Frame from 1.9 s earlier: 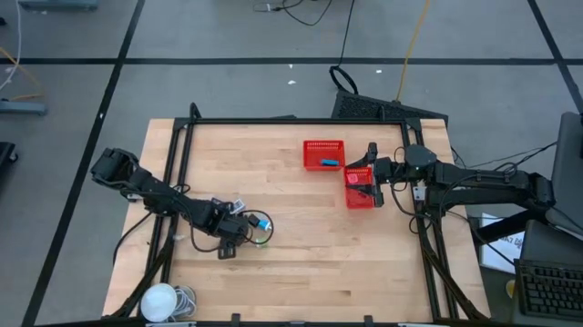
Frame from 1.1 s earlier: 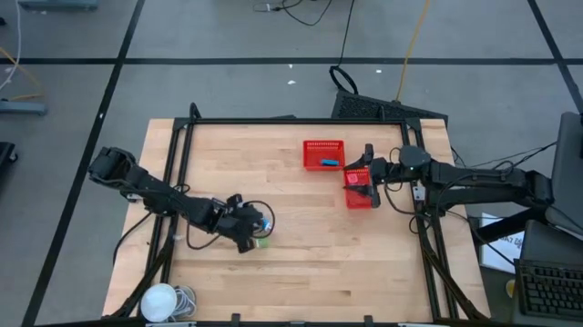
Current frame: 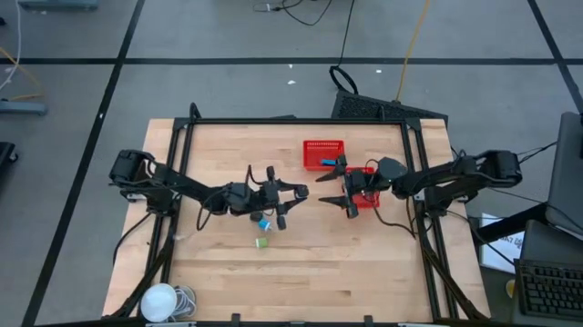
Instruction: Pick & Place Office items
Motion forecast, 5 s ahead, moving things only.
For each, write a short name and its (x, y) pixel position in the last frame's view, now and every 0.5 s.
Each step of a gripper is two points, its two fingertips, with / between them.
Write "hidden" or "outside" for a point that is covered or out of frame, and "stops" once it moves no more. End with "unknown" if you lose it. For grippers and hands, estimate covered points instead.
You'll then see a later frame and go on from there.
black charger: (302, 192) (307, 190) (307, 191) (307, 192) (311, 188) (330, 180) (350, 183) (356, 188) (356, 191) stops
robot's left gripper: (305, 187)/(307, 196) (310, 185)/(312, 195) (310, 187)/(312, 197) (310, 188)/(312, 198) (310, 184)/(312, 201) (297, 180)/(299, 201) (285, 182)/(287, 202) (284, 177)/(287, 196) stops
robot's right gripper: (319, 198)/(316, 181) (317, 198)/(314, 181) (307, 202)/(303, 185) (304, 199)/(302, 189) (305, 195)/(303, 185) (325, 183)/(325, 174) (346, 182)/(348, 174) (351, 191)/(352, 184) (351, 196)/(352, 188) (350, 198)/(351, 190) (347, 197)/(349, 183)

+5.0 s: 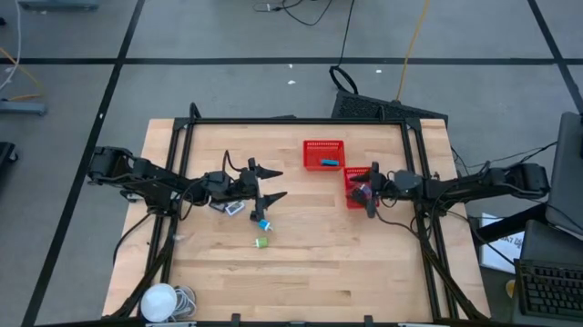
robot's left gripper: (284, 173)/(288, 192) (284, 174)/(288, 192) (264, 185)/(270, 202) (204, 188)/(217, 200) (202, 190)/(212, 205) (212, 197)/(216, 214) (215, 209)/(220, 223) (221, 216)/(227, 224) (221, 219)/(230, 223) (224, 219)/(236, 226) (223, 214)/(232, 225)
robot's right gripper: (346, 197)/(348, 182) (341, 187)/(341, 170) (339, 181)/(340, 164) (338, 178)/(340, 161) (336, 184)/(337, 168) (337, 189)/(336, 173) stops

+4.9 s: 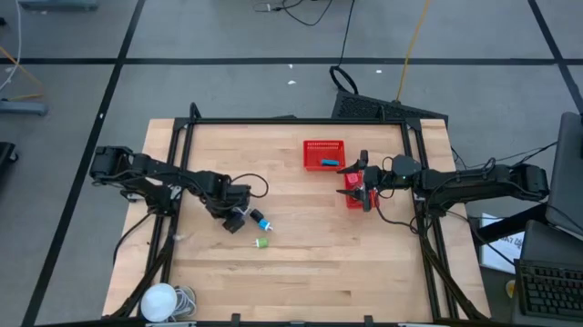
dark blue eraser: hidden hidden hidden hidden hidden (281, 188) (298, 182) (308, 177) (310, 175) (311, 174) (316, 168)
robot's left gripper: (224, 215)/(233, 225) (219, 210)/(228, 220) (229, 204)/(230, 218) (233, 206)/(233, 220) (236, 208)/(238, 215) (270, 187)/(272, 196) (300, 175)/(303, 184) (308, 167)/(309, 175) (307, 168)/(308, 176) (307, 169)/(309, 177) (308, 183)/(310, 199)
robot's right gripper: (337, 189)/(336, 173) (337, 189)/(336, 173) (337, 189)/(336, 173) (337, 189)/(336, 173) (337, 190)/(336, 173) (337, 188)/(336, 172) (330, 188)/(329, 173) (319, 184)/(319, 171) (309, 184)/(310, 172) (309, 178)/(310, 175) (314, 165)/(315, 163)

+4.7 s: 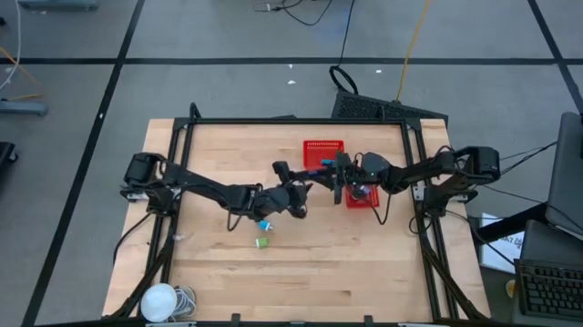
dark blue eraser: (312, 174) (319, 164) (326, 154) stops
robot's left gripper: (308, 171)/(313, 182) (292, 177)/(294, 192) (265, 169)/(269, 182) (265, 171)/(268, 183) (266, 172)/(268, 182) (266, 172)/(268, 182) (255, 189)/(260, 197) (244, 193)/(250, 200) (245, 194)/(252, 201) (245, 195)/(254, 202) (248, 192)/(257, 203)
robot's right gripper: (310, 175)/(310, 173) (320, 160)/(320, 158) (329, 151)/(330, 148) (327, 150)/(329, 147) (327, 150)/(328, 146) (319, 160)/(321, 150) (318, 171)/(315, 161) stops

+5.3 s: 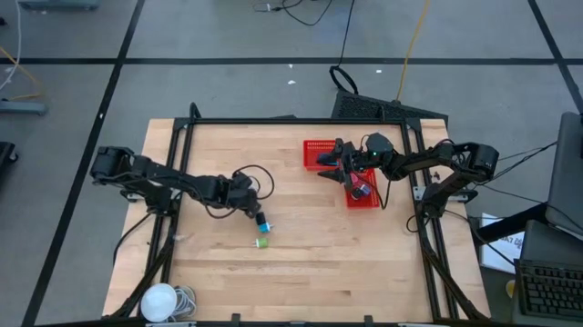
white eraser with dark label: (251, 191) hidden hidden hidden hidden hidden (253, 192) (260, 188) (276, 189) (291, 193) (295, 192)
robot's left gripper: (242, 189)/(253, 198) (242, 189)/(255, 197) (240, 194)/(253, 201) (240, 194)/(253, 202) (240, 194)/(252, 202) (240, 194)/(252, 203) (243, 197)/(249, 202) (254, 180)/(258, 188) (278, 187)/(281, 196) (290, 189)/(293, 199) (294, 188)/(296, 199)
robot's right gripper: (317, 173)/(315, 163) (317, 173)/(315, 163) (317, 176)/(315, 166) (327, 168)/(324, 158) (351, 161)/(353, 150) (359, 167)/(361, 156) (358, 171)/(360, 161) (359, 164)/(360, 154) (343, 177)/(342, 164) (313, 191)/(311, 175) (302, 204)/(297, 183)

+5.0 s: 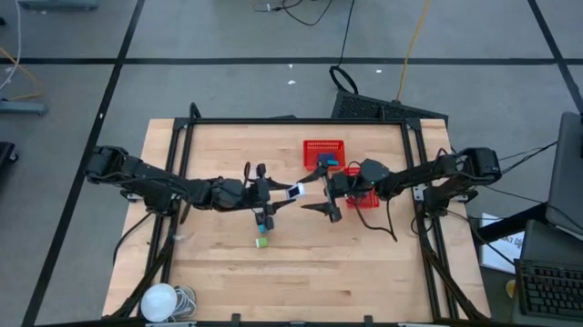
white eraser with dark label: (295, 192) (296, 192) (296, 193) (301, 188) (310, 176) (321, 164) (332, 157) (336, 154) (332, 153) (322, 150) (320, 152)
robot's left gripper: (294, 188)/(296, 199) (296, 190)/(297, 201) (296, 190)/(297, 201) (281, 183)/(283, 205) (253, 181)/(254, 204) (240, 181)/(241, 201) (233, 176)/(235, 196) stops
robot's right gripper: (302, 204)/(297, 183) (300, 198)/(297, 183) (297, 198)/(295, 188) (301, 190)/(299, 181) (309, 180)/(309, 170) (318, 173)/(320, 165) (329, 158)/(332, 152) (332, 156)/(335, 150) (329, 155)/(332, 149) (317, 150)/(321, 145) (315, 154)/(320, 149)

